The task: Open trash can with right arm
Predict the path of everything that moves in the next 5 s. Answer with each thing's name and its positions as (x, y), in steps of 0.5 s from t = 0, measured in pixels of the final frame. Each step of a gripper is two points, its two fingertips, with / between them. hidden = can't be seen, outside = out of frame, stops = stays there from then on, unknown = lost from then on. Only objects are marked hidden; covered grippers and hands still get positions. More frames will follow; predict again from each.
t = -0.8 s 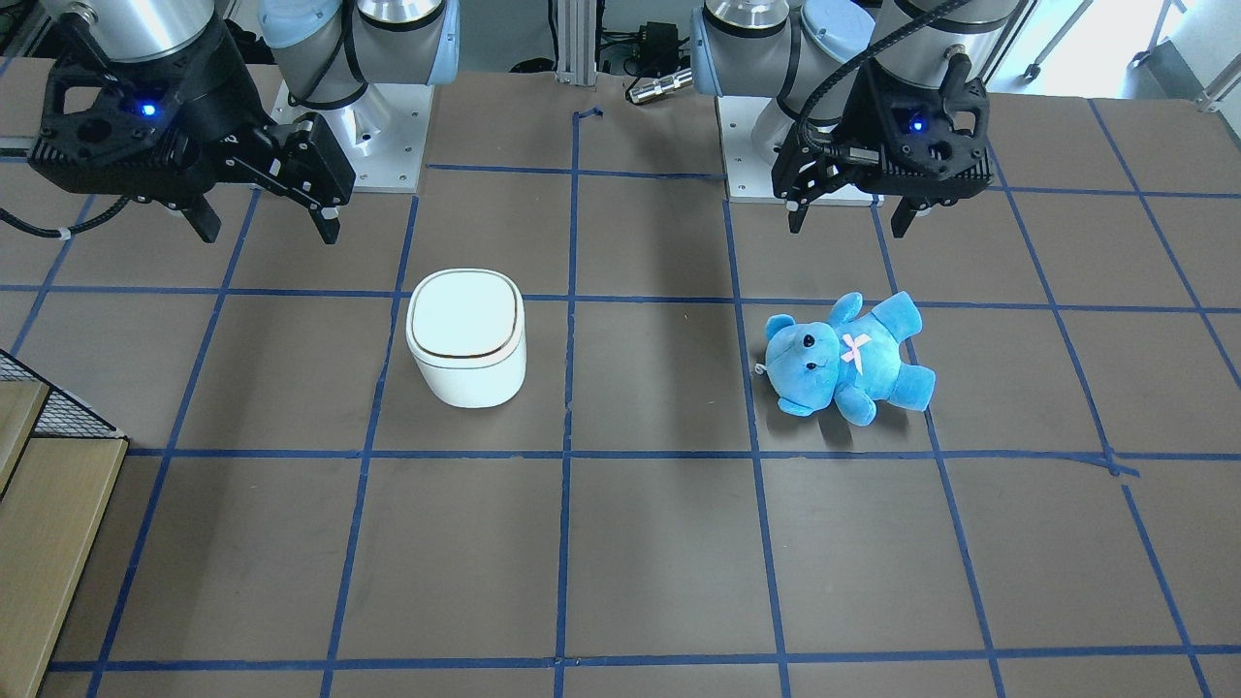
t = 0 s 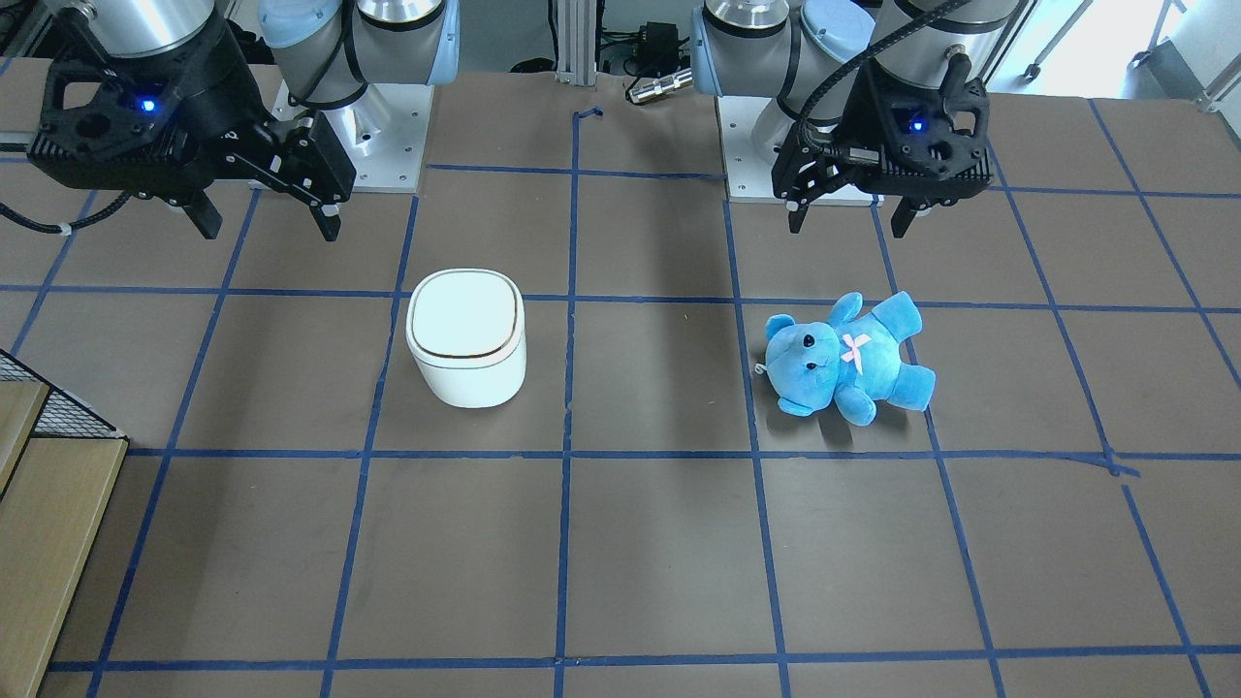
left gripper: (211, 237)/(332, 240) (214, 237)/(334, 239) (216, 237)/(336, 239) (223, 238)/(331, 240) (255, 247)/(298, 248) (298, 248)/(307, 248) (351, 239)/(359, 239) (404, 231)/(411, 231) (419, 279)/(426, 279) (426, 304)/(433, 304) (427, 320)/(440, 320)

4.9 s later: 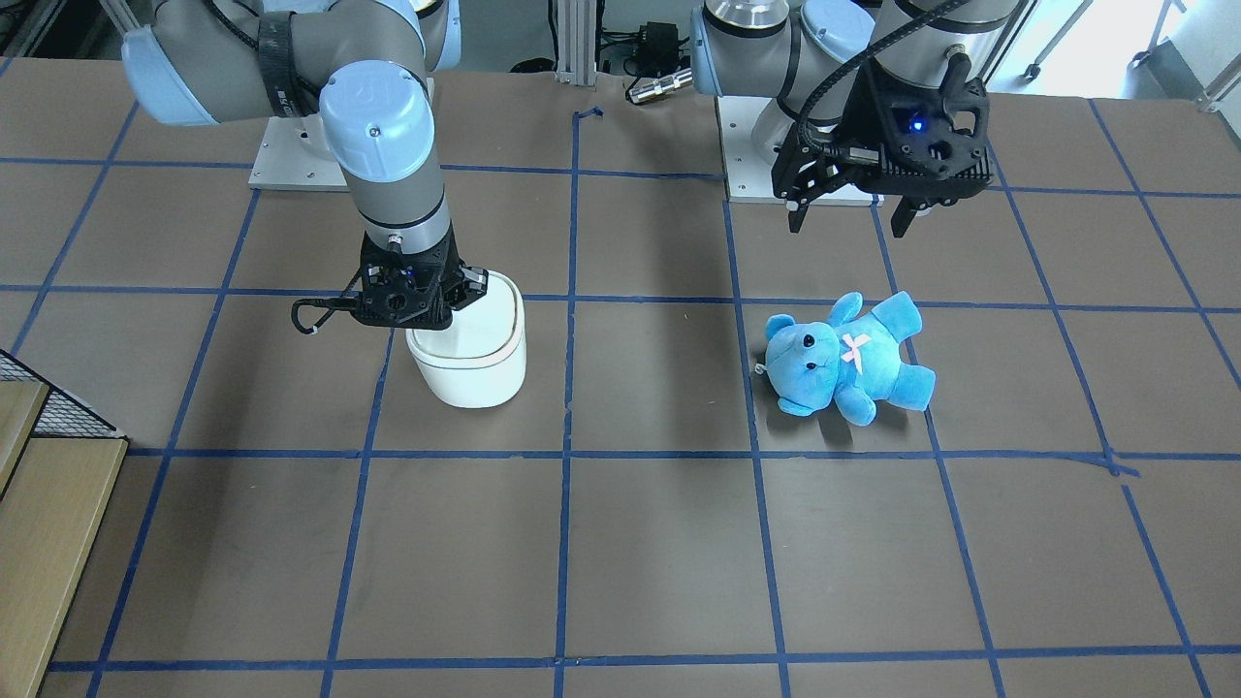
left gripper: (431, 322)/(438, 322) (408, 307)/(448, 309) (385, 293)/(458, 296) (359, 268)/(461, 272) (323, 202)/(438, 207) (317, 200)/(431, 207) (294, 206)/(409, 212) (270, 213)/(386, 218) (255, 216)/(372, 220) stops

